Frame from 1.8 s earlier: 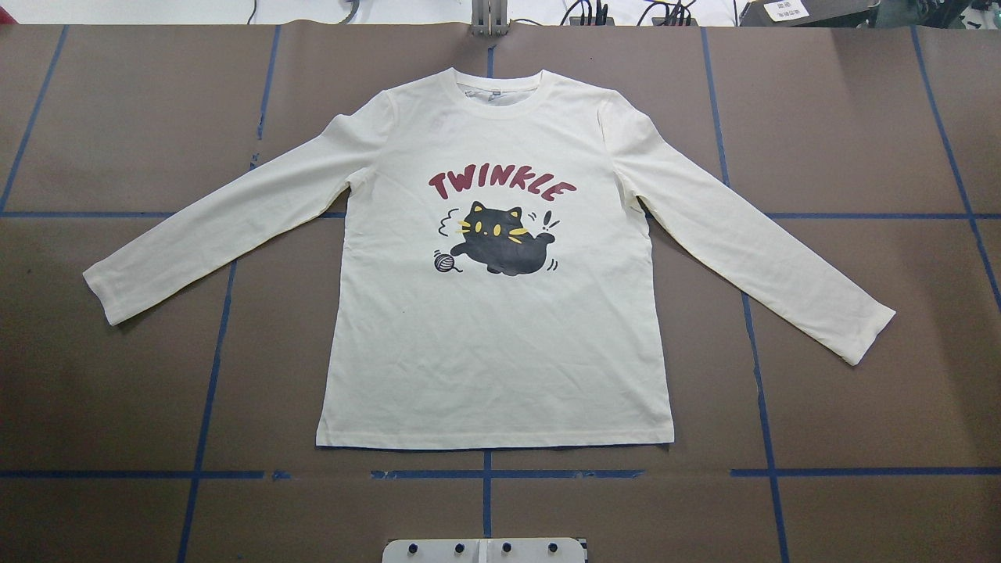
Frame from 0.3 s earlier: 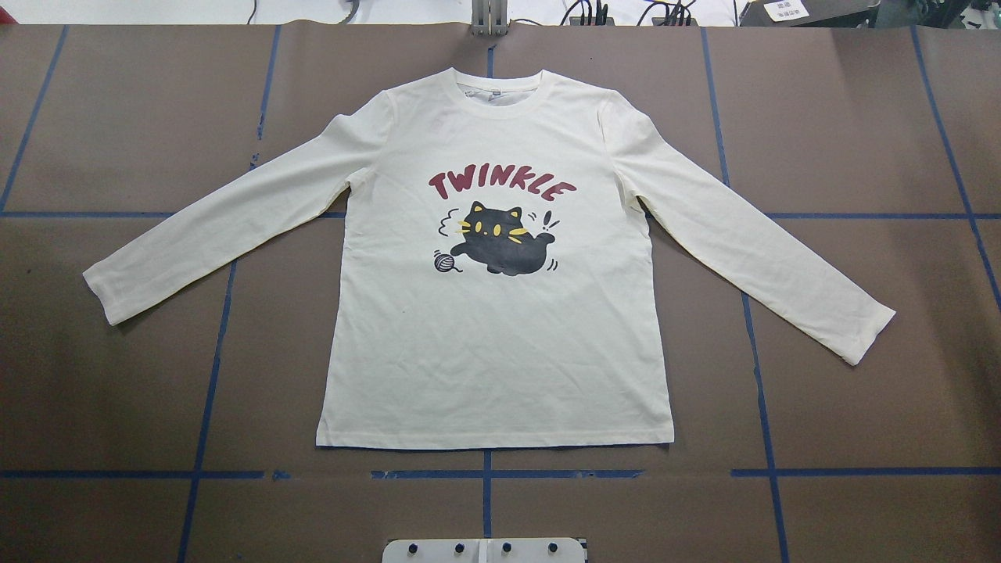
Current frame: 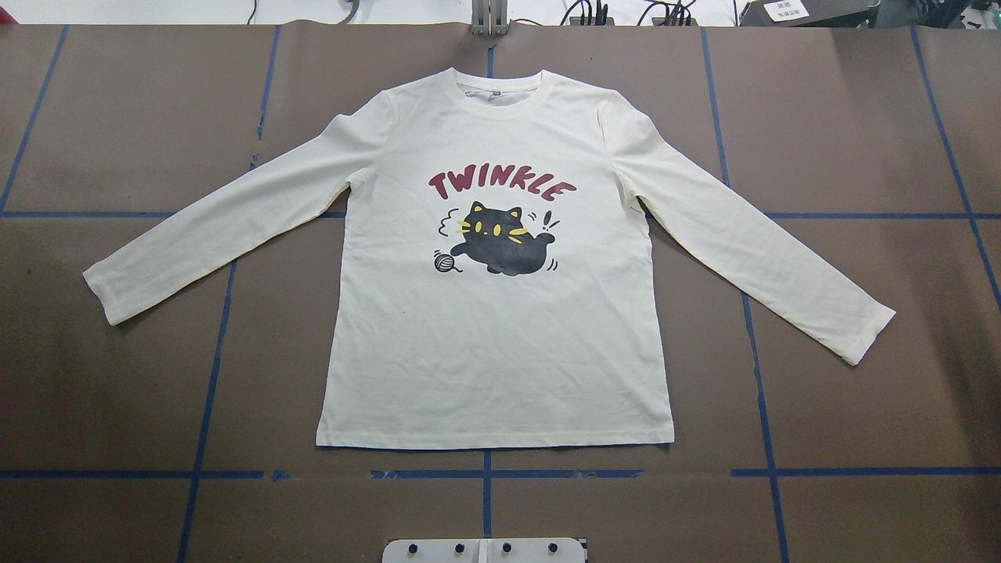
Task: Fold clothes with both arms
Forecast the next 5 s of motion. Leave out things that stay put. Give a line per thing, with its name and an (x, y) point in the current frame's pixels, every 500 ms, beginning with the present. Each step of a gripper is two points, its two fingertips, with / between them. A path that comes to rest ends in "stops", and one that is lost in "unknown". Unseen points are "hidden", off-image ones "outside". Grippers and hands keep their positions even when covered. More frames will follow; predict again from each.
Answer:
cream long-sleeve cat-print shirt: (493, 260) (493, 260) (493, 260) (493, 260) (493, 260) (493, 260) (493, 260) (492, 259) (479, 255) (468, 255) (464, 258)
robot's right gripper: outside (929, 218)/(979, 217) (884, 265)/(923, 270) (873, 293)/(906, 295) (875, 310)/(906, 312) (881, 310)/(892, 311) (882, 306)/(882, 306) (860, 269)/(860, 269) (757, 152)/(758, 152) (617, 34)/(618, 34) (461, 70)/(461, 70)

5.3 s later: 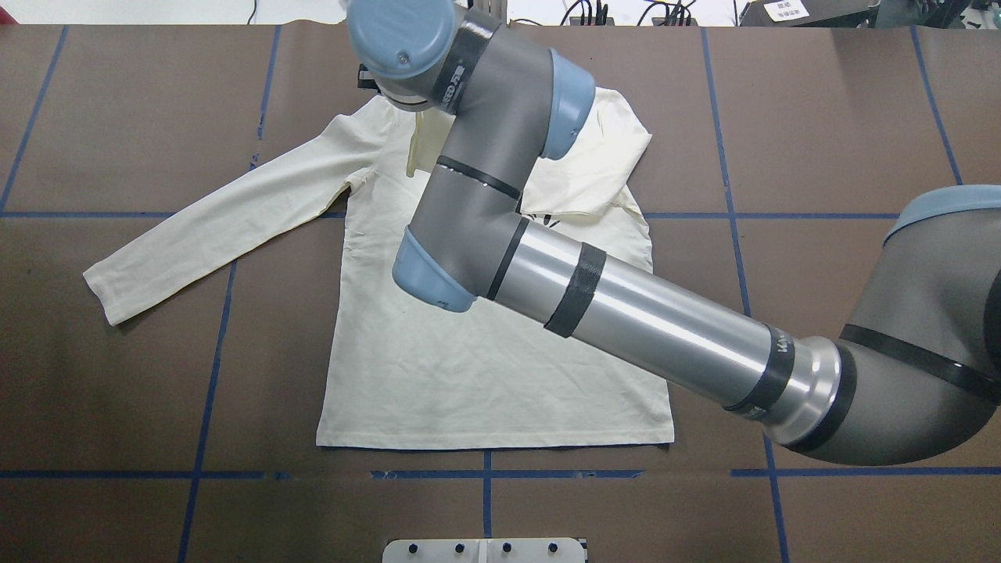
robot's left gripper: outside outside outside outside outside/(7, 156) (34, 202)/(72, 241) (74, 265)/(109, 307) (94, 287)/(125, 327) (100, 291)/(126, 325) (104, 297)/(128, 328) (119, 309)/(123, 315)
robot's right gripper: (419, 97)/(419, 97) (382, 118)/(385, 119) (342, 89)/(399, 106) (433, 42)/(497, 62) (614, 41)/(677, 48) (776, 70)/(837, 66) (837, 99)/(897, 94) (847, 107)/(908, 102) (851, 112)/(912, 107) stops

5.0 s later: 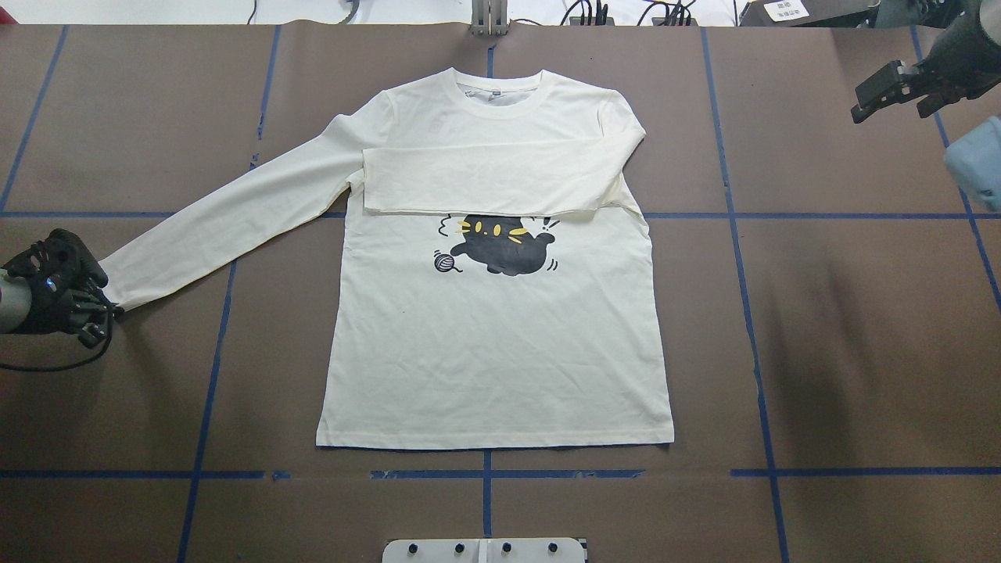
cream long-sleeve cat-print shirt: (465, 260) (466, 258) (477, 258) (487, 259) (497, 263) stops
robot's left gripper: (119, 309)/(123, 315) (133, 269)/(133, 270) (194, 155)/(195, 156) (319, 66)/(320, 66) (494, 69)/(495, 69) (561, 142)/(562, 143) (584, 153)/(587, 153) (608, 171)/(637, 169) (514, 114)/(577, 127) (342, 41)/(393, 76) (204, 14)/(246, 57)
robot's right gripper: (856, 118)/(917, 112) (862, 125)/(923, 119) (867, 131)/(929, 126) (870, 134)/(931, 129) (871, 134)/(933, 129) (872, 134)/(934, 129) (871, 132)/(933, 128) (867, 129)/(929, 124) (806, 129)/(864, 122) (680, 135)/(740, 134) (579, 146)/(640, 145)

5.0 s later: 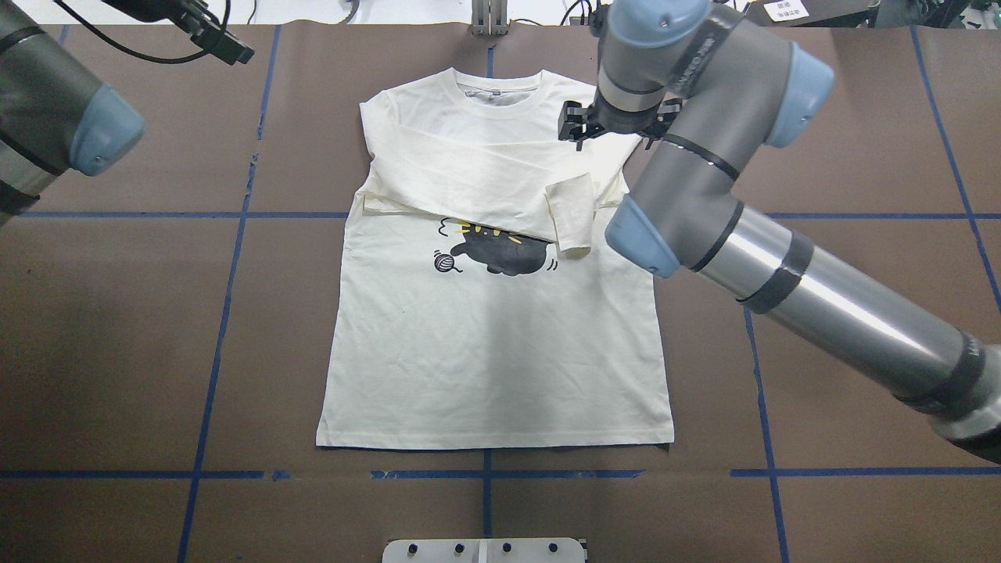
robot's left gripper: (205, 14)/(248, 57) (161, 25)/(202, 64) (156, 37)/(197, 74) (157, 38)/(198, 75) (161, 39)/(203, 75) (163, 41)/(205, 76) (163, 41)/(205, 76) (163, 41)/(205, 76) (165, 43)/(206, 79) (168, 45)/(210, 79) (183, 51)/(224, 85)
robot's right gripper: (580, 146)/(641, 144) (534, 179)/(586, 172) (534, 206)/(577, 199) (540, 210)/(575, 202) (539, 234)/(572, 220) (551, 241)/(579, 224) (560, 247)/(587, 229) (555, 252)/(581, 235) (564, 250)/(577, 241) (588, 238)/(588, 238) (631, 230)/(632, 230)

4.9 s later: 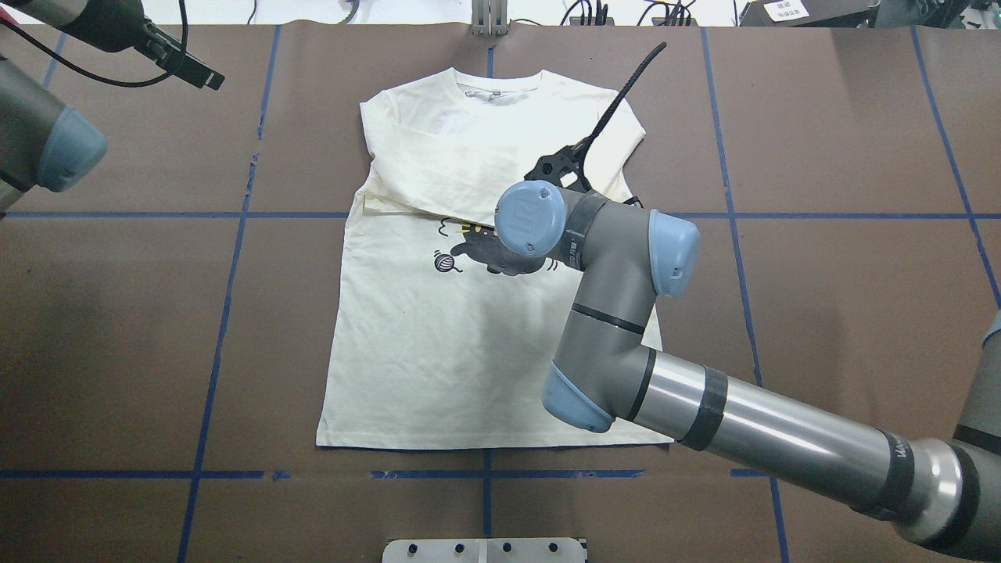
robot's left gripper: (179, 50)/(221, 84) (185, 51)/(226, 85) (185, 50)/(226, 85) (203, 90)/(245, 118) (246, 203)/(293, 221) (293, 339)/(345, 345) (323, 422)/(358, 419) (316, 429)/(350, 426) (314, 431)/(346, 429) (321, 430)/(341, 429) (325, 430)/(338, 429)
robot's right gripper: (619, 231)/(620, 231) (648, 223)/(648, 223) (630, 217)/(667, 200) (614, 215)/(672, 203) (637, 272)/(700, 278) (650, 360)/(710, 380) (651, 378)/(711, 400) stops

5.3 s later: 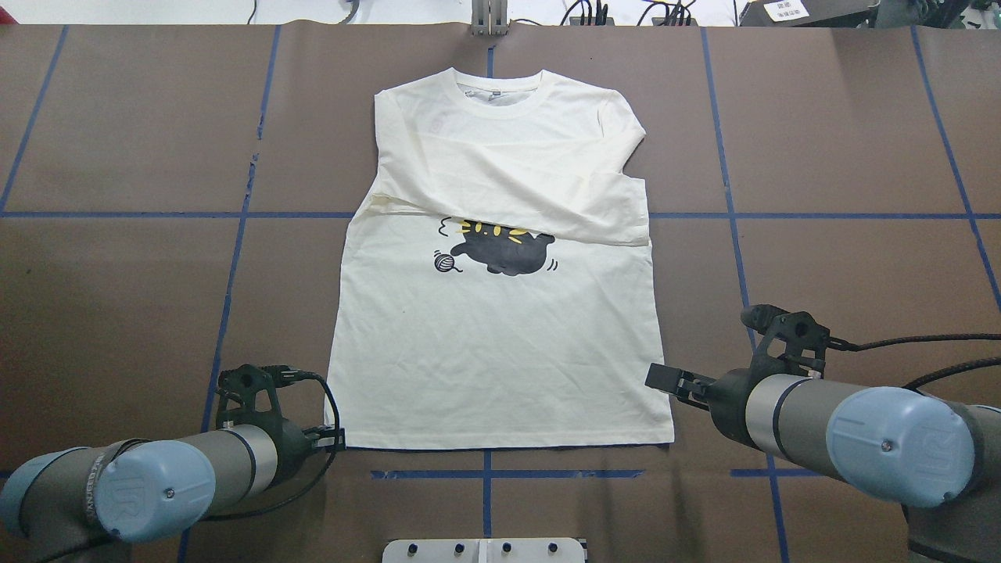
cream long-sleeve cat-print shirt: (499, 264) (499, 264) (499, 264) (499, 264) (499, 264) (499, 287) (499, 327) (499, 367) (502, 333) (502, 300) (499, 277)
robot's left gripper: (327, 431)/(336, 430) (337, 436)/(338, 435) (339, 435)/(340, 435) (342, 429)/(343, 429) (341, 419)/(342, 419) (341, 415)/(342, 415) (342, 417)/(343, 417) (278, 462)/(279, 462) (292, 393)/(293, 393) (320, 230)/(321, 230) (339, 168)/(340, 168)
robot's right gripper: (653, 377)/(712, 399) (653, 377)/(713, 399) (654, 380)/(710, 402) (657, 403)/(697, 422) (659, 426)/(686, 438) (670, 434)/(671, 434) (680, 431)/(680, 431) (733, 465)/(733, 465) (719, 412)/(720, 412) (693, 280)/(693, 281) (676, 225)/(676, 226)

